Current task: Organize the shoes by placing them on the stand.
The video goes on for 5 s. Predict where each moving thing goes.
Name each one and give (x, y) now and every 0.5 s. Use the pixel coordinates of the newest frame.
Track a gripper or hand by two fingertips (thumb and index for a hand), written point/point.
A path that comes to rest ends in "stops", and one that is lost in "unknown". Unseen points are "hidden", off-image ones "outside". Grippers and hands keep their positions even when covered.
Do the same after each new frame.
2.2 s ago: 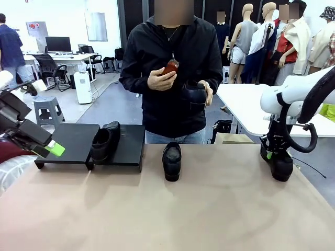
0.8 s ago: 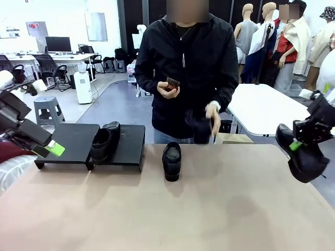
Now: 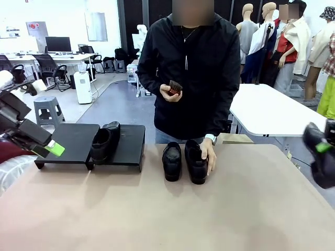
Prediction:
black leather shoe: (323, 156) (320, 167) (260, 189) (212, 202) (178, 202) (169, 208) stops
hand on the left: (170, 88)/(178, 95) (169, 88)/(177, 95) (152, 131)/(152, 137) outside outside outside outside (154, 147)/(150, 152) (158, 145)/(154, 151) stops
hand on the right: (204, 158)/(208, 174) (203, 158)/(208, 173) (206, 139)/(204, 144) (209, 139)/(210, 144) outside outside outside (210, 141)/(212, 147) (211, 143)/(214, 148) (214, 143)/(216, 148) (215, 143)/(218, 148)
robot's right gripper: (316, 149)/(315, 148) (319, 161)/(317, 161) (253, 177)/(252, 176) (203, 195)/(202, 195) (169, 196)/(168, 196) (162, 207)/(159, 206) (169, 200)/(154, 195) (254, 168)/(235, 158) (307, 168)/(289, 156) stops

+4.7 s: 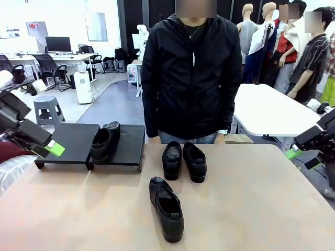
robot's left gripper: (60, 153)/(48, 154) (60, 153)/(48, 154) (155, 177)/(130, 180) (207, 183)/(178, 191) (193, 184)/(163, 186) (168, 189)/(138, 190) (171, 196)/(142, 198) (172, 204)/(145, 206) (165, 208)/(146, 210) (158, 209)/(153, 210) (162, 205)/(161, 205)

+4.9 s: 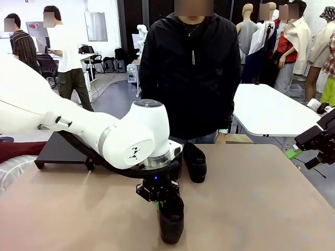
black leather shoe: (170, 211) (176, 192) (169, 196) (151, 166) (134, 137) (127, 125) (127, 131) (127, 137) (126, 142) stops
robot's left gripper: (161, 208)/(159, 208) (164, 191)/(163, 191) (157, 195)/(155, 195) (146, 175)/(145, 175) (116, 128)/(115, 128) (120, 127)/(120, 127) (121, 133)/(120, 133) (124, 132)/(117, 132) (133, 121)/(115, 122) (141, 121)/(117, 125) (120, 144)/(96, 148)

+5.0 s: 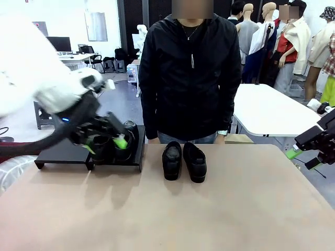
hand on the left: (159, 145)/(155, 151) (158, 144)/(154, 150) (157, 144)/(153, 150) (160, 142)/(154, 147) (154, 143)/(149, 149) (155, 145)/(151, 150) stops
robot's left gripper: (120, 144)/(96, 148) (60, 125)/(45, 131) (64, 126)/(48, 131) stops
robot's right gripper: (307, 168)/(289, 156) (308, 168)/(289, 156) (308, 168)/(289, 156) (308, 168)/(289, 156) (308, 168)/(289, 156) (246, 145)/(225, 140) (201, 147)/(178, 149) (197, 149)/(175, 150) (186, 157)/(165, 154) (183, 160)/(163, 155) (186, 162)/(166, 156)

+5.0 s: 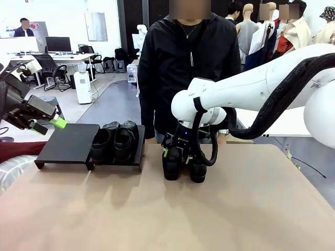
black leather shoe: (172, 161) (172, 161) (171, 161) (167, 160) (167, 155) (167, 150) (181, 170) (184, 177) (146, 203) (134, 211) (131, 214)
robot's right gripper: (186, 162)/(166, 156) (186, 164)/(167, 156) (180, 163)/(168, 157) (175, 162)/(173, 161) (174, 162)/(174, 161) (179, 151)/(179, 151) (206, 178)/(205, 178) (205, 181)/(204, 181) (169, 208)/(168, 208) (144, 228)/(144, 228) (142, 219)/(139, 218)

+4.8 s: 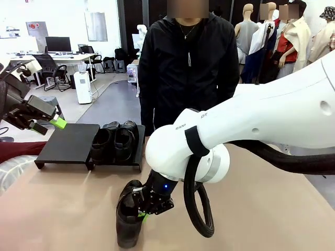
robot's left gripper: (63, 126)/(47, 131) (63, 126)/(47, 131) (63, 126)/(46, 131) (63, 126)/(46, 131) (63, 126)/(46, 131) (63, 126)/(46, 131) (63, 126)/(46, 131) (83, 129)/(63, 136) (85, 130)/(64, 137) (92, 134)/(70, 141) (103, 162)/(77, 169)
robot's right gripper: (141, 221)/(140, 221) (145, 220)/(133, 216) (188, 208)/(164, 201) (272, 172)/(251, 163) (310, 160)/(289, 146) (304, 164)/(283, 151) stops

